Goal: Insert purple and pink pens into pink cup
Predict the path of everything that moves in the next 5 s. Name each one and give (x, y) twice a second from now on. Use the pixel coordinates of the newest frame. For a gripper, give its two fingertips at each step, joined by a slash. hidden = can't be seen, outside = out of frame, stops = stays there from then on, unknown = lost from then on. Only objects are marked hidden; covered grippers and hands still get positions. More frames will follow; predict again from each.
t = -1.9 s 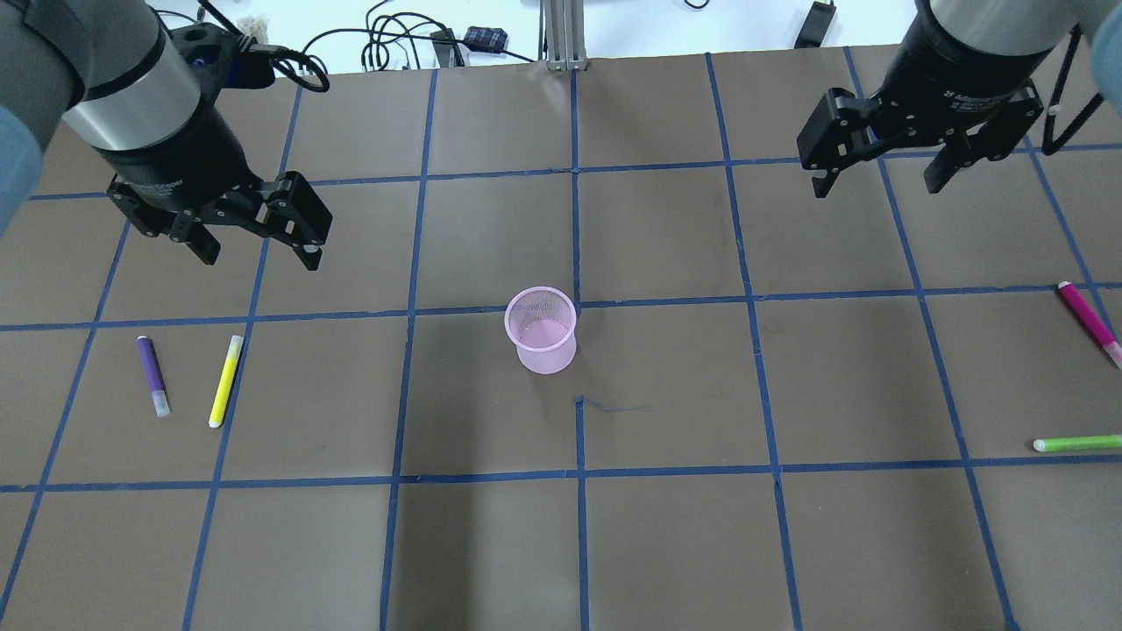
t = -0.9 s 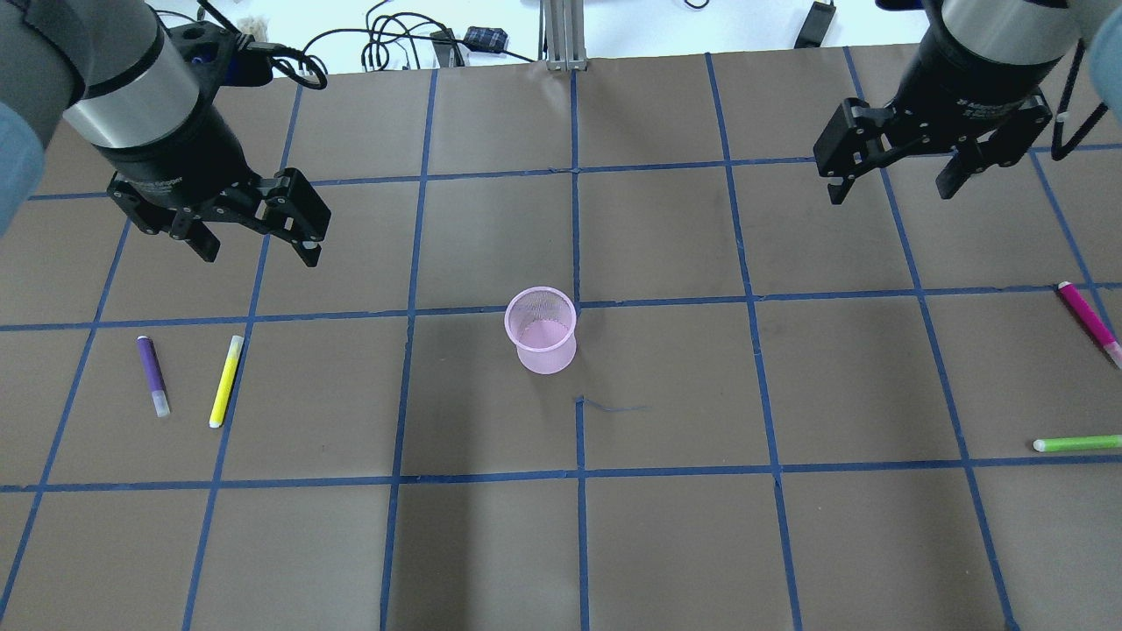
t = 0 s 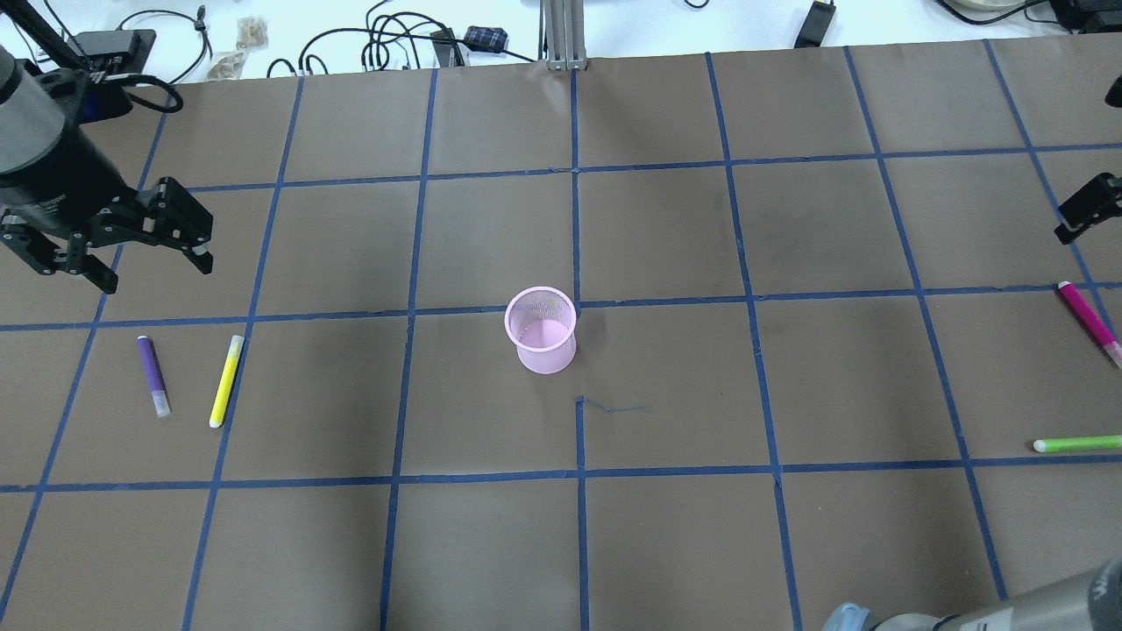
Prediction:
purple pen: (152, 375) (152, 375) (152, 375) (152, 375) (152, 375) (152, 375) (152, 375) (139, 364) (117, 307) (131, 263) (180, 234)
pink pen: (1092, 326) (1092, 326) (1092, 326) (1092, 326) (1096, 325) (1071, 282) (929, 243) (704, 236) (565, 272) (537, 266) (542, 281)
robot's left gripper: (121, 287)/(209, 269) (60, 294)/(138, 271) (47, 324)/(117, 298) (77, 336)/(139, 310) (114, 349)/(155, 332) (124, 355)/(163, 339) (139, 356)/(162, 347) (134, 340)/(145, 335) (106, 276)/(118, 271) (120, 226)/(133, 222) (174, 186)/(187, 182)
robot's right gripper: (1063, 238)/outside (1055, 269)/(1111, 250) (1055, 287)/(1104, 269) (1063, 299)/(1094, 288) (1071, 297)/(1082, 293) (1074, 264)/(1084, 260) (912, 199)/(922, 196) (688, 193)/(700, 190) (547, 230)/(560, 228) (524, 204)/(537, 203) (534, 226)/(547, 225)

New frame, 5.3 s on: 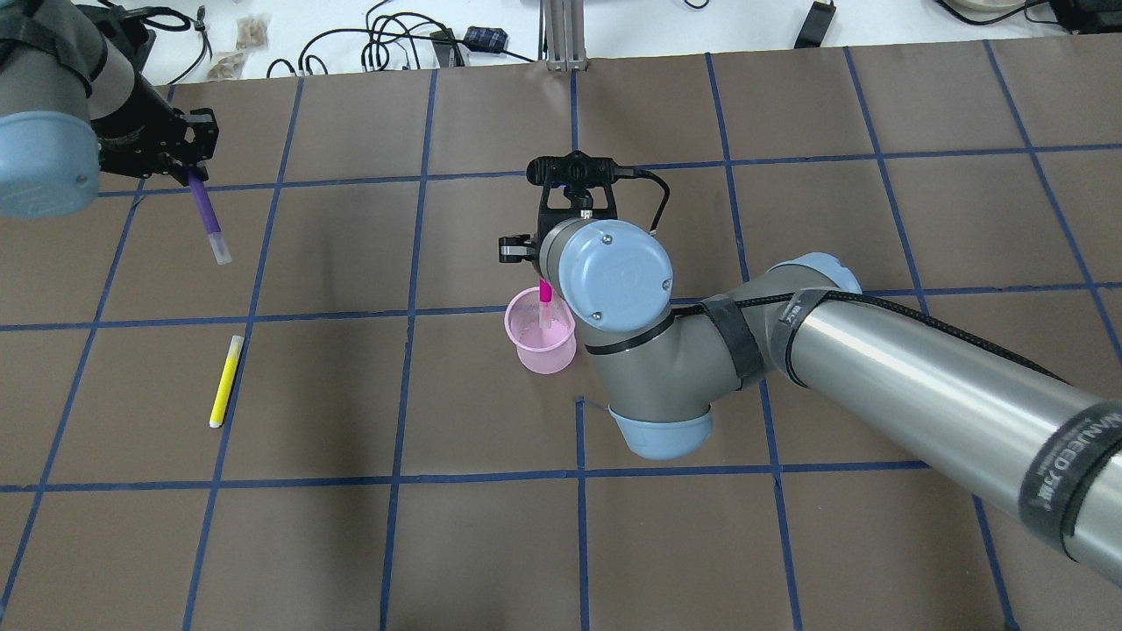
purple pen: (207, 217) (262, 197) (359, 190) (461, 222) (510, 265) hidden hidden hidden hidden (533, 319) (533, 319)
pink pen: (545, 289) (545, 313) (545, 321) (545, 321) (545, 321) hidden hidden hidden (545, 321) stops
robot's left gripper: (191, 179)/(204, 175) (237, 158)/(250, 153) (326, 143)/(339, 136) (428, 187)/(440, 179) (481, 238)/(492, 230) (495, 261)/(505, 253) (511, 278)/(520, 270) (495, 293)/(533, 262) (466, 269)/(524, 230) (378, 214)/(453, 195) (269, 197)/(351, 187)
robot's right gripper: (538, 241)/(551, 241) (525, 240)/(572, 242) (581, 170)/(641, 172) (709, 159)/(778, 151) (762, 198)/(844, 181) (782, 190)/(865, 167) (782, 190)/(865, 166) (783, 192)/(865, 168) (782, 192)/(865, 168) (781, 185)/(865, 163) (786, 176)/(877, 164)

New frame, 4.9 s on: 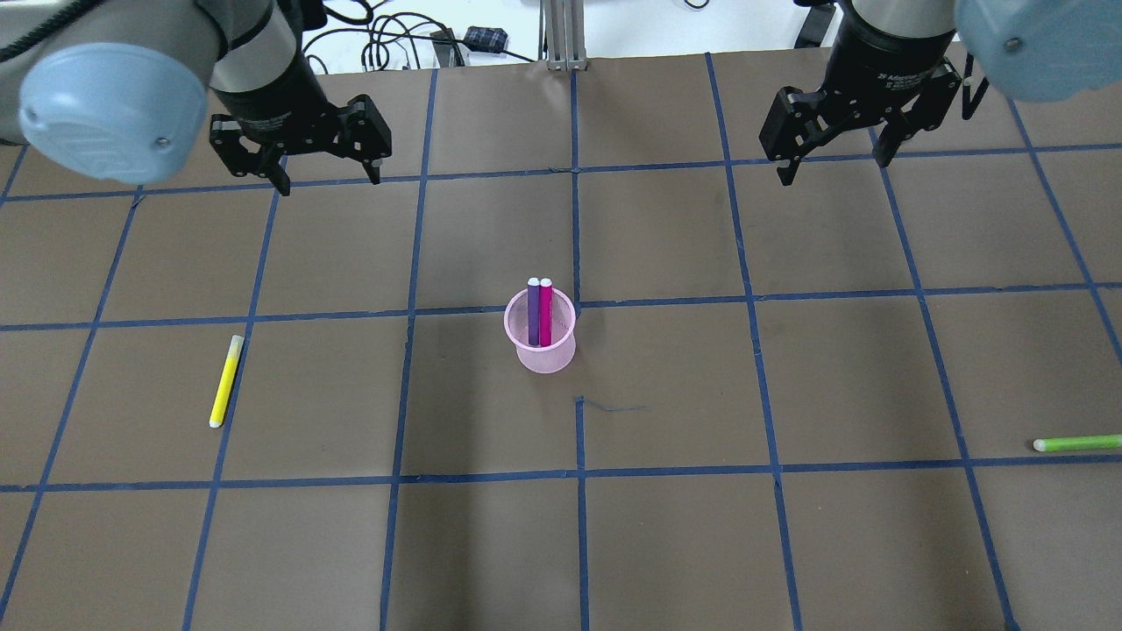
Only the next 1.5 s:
robot's left gripper: (297, 190)/(378, 179) (212, 223)/(297, 220) (207, 252)/(295, 246) (225, 270)/(314, 263)

